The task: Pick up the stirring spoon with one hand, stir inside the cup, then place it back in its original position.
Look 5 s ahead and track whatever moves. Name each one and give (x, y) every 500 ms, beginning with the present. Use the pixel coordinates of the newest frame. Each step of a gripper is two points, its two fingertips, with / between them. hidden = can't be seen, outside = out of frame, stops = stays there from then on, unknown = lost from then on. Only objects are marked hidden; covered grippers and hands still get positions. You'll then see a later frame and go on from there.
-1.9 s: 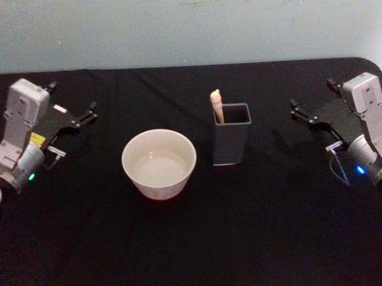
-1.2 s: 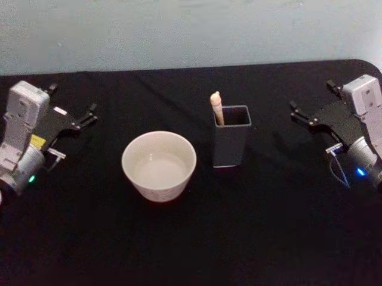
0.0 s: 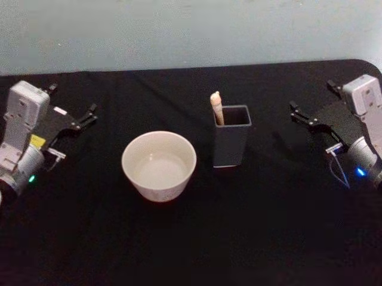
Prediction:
robot's right gripper: (294, 100)/(329, 81) (294, 100)/(329, 81) (294, 100)/(329, 81) (283, 97)/(317, 76) (249, 99)/(281, 75) (214, 114)/(241, 88) (200, 108)/(228, 84) (198, 105)/(227, 83) (198, 105)/(227, 84) (201, 102)/(222, 87) (209, 98)/(216, 92)

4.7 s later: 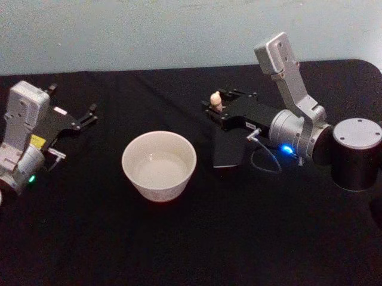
metal spoon with cream handle: (221, 122) (223, 113) (225, 105) (229, 83) (216, 74) (189, 82) (172, 113) (165, 134) (165, 139) (169, 138) (174, 145)
robot's right gripper: (204, 100)/(219, 89) (210, 97)/(216, 93) (212, 89)/(218, 85) (223, 55)/(229, 51) (220, 26)/(227, 21) (183, 47)/(190, 43) (163, 87)/(170, 82) (154, 110)/(160, 105) (149, 115)/(154, 109) (158, 112)/(163, 107) (166, 118)/(171, 112)

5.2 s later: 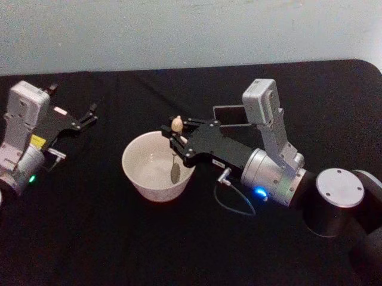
metal spoon with cream handle: (176, 150) (167, 144) (158, 138) (166, 129) (177, 139) (170, 152) (165, 143) (159, 134) (163, 140) (169, 149) (163, 150)
robot's right gripper: (165, 123)/(171, 117) (153, 129)/(158, 122) (145, 116)/(150, 110) (155, 105)/(161, 100) (166, 115)/(172, 110) (159, 128)/(164, 122) (143, 124)/(148, 118) (143, 110)/(149, 105) (160, 107)/(166, 102) (164, 123)/(170, 118) (150, 127)/(155, 122)

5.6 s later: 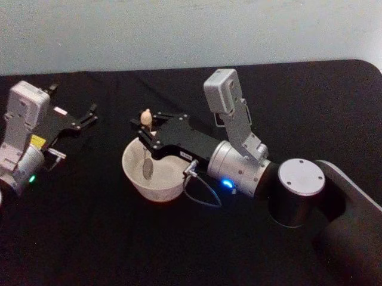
metal spoon with cream handle: (147, 144) (156, 130) (164, 131) (167, 116) (194, 101) (221, 87) (241, 79) (233, 100) (228, 121) (227, 123) (224, 123)
robot's right gripper: (134, 117)/(140, 112) (144, 105)/(150, 100) (153, 106)/(159, 101) (158, 91)/(164, 86) (192, 37)/(199, 33) (232, 30)/(240, 26) (240, 47)/(248, 43) (230, 70)/(237, 66) (223, 95)/(230, 91) (222, 97)/(229, 93) (215, 99)/(234, 88)

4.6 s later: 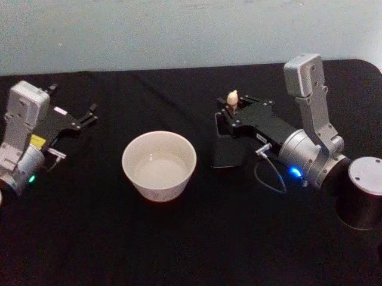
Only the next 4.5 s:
robot's right gripper: (222, 97)/(229, 92) (213, 100)/(236, 87) (208, 104)/(242, 84) (246, 50)/(285, 38) (261, 93)/(297, 80) (260, 98)/(295, 85) stops

